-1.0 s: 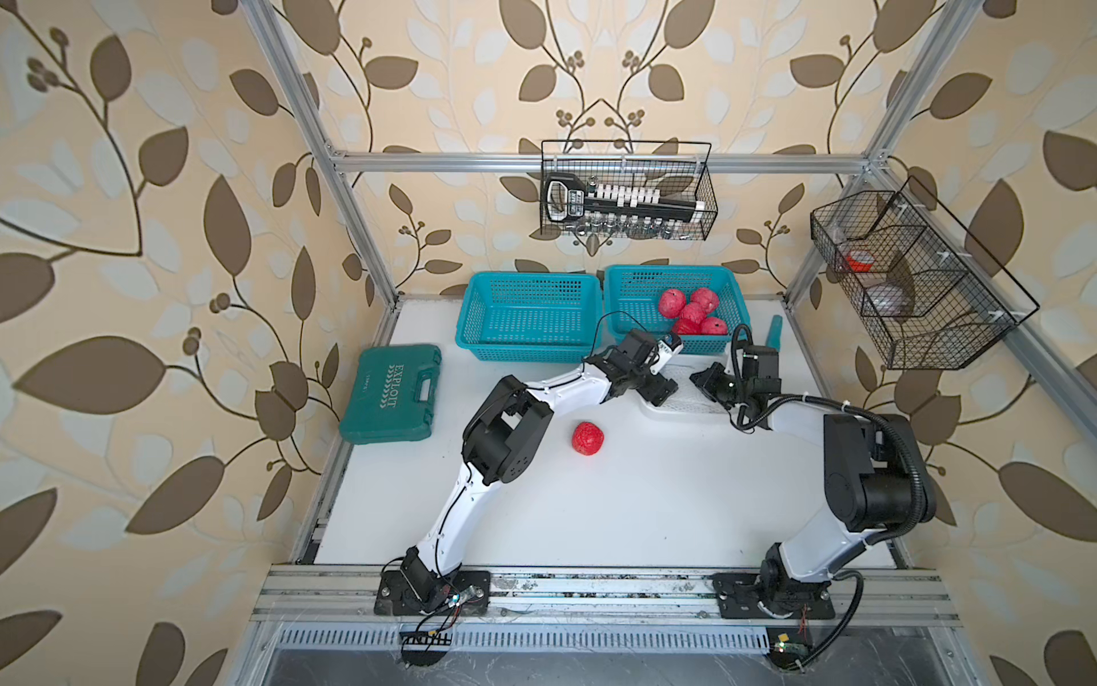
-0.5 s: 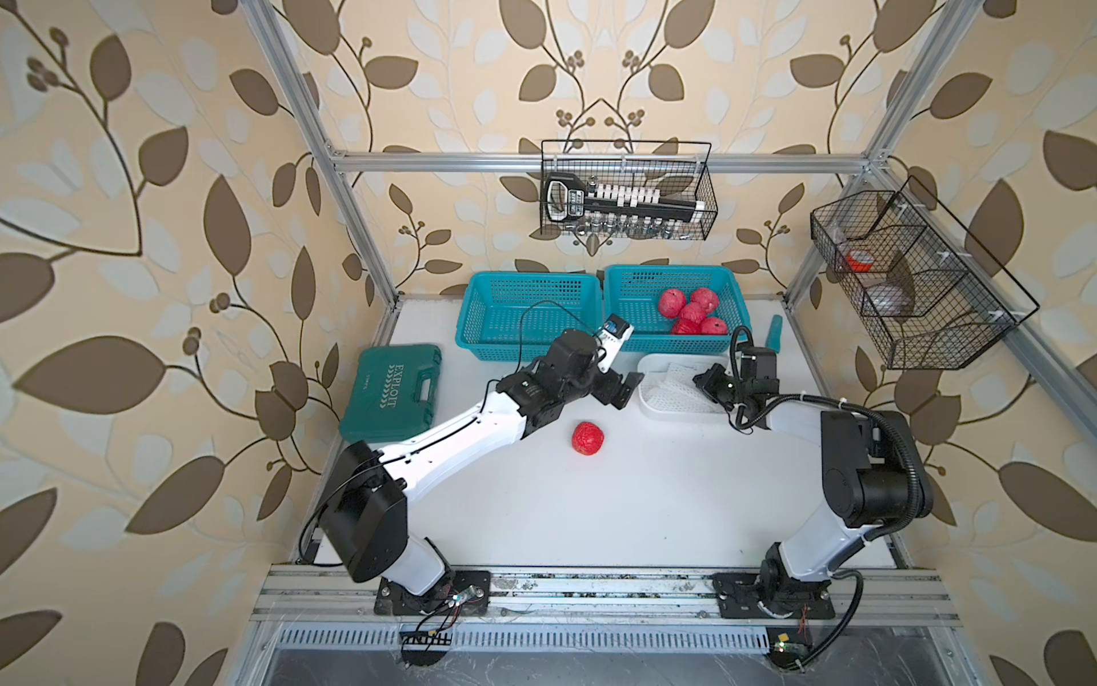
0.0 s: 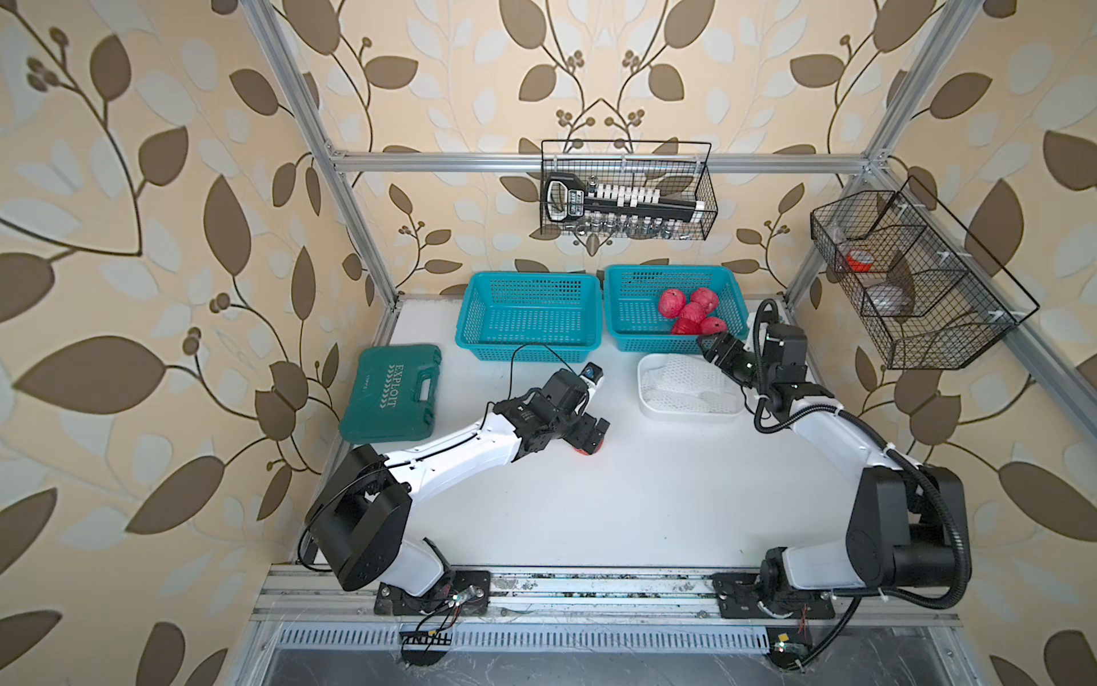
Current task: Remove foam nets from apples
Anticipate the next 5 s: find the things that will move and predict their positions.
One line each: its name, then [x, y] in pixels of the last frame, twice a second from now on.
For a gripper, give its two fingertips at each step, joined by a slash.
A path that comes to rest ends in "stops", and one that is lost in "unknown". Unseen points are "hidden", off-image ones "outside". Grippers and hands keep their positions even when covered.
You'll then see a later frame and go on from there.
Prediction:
bare red apple: [588, 439] [588, 439] [585, 440] [588, 435] [631, 383] [685, 319] [675, 323] [637, 330] stops
robot's left gripper: [567, 405]/[603, 429] [546, 423]/[583, 446] [521, 440]/[561, 458] [524, 439]/[565, 457] [550, 403]/[589, 424] [596, 381]/[631, 404] [558, 367]/[596, 386] [498, 371]/[541, 381] [452, 409]/[497, 411] [452, 405]/[494, 409] [433, 402]/[475, 397]
robot's right gripper: [698, 339]/[719, 356] [629, 366]/[656, 363] [575, 458]/[602, 433] [575, 441]/[590, 428] [611, 355]/[625, 351] [677, 309]/[692, 313] [678, 298]/[712, 308] [701, 321]/[741, 328] [702, 371]/[750, 376] [723, 388]/[771, 397] [743, 389]/[789, 404]

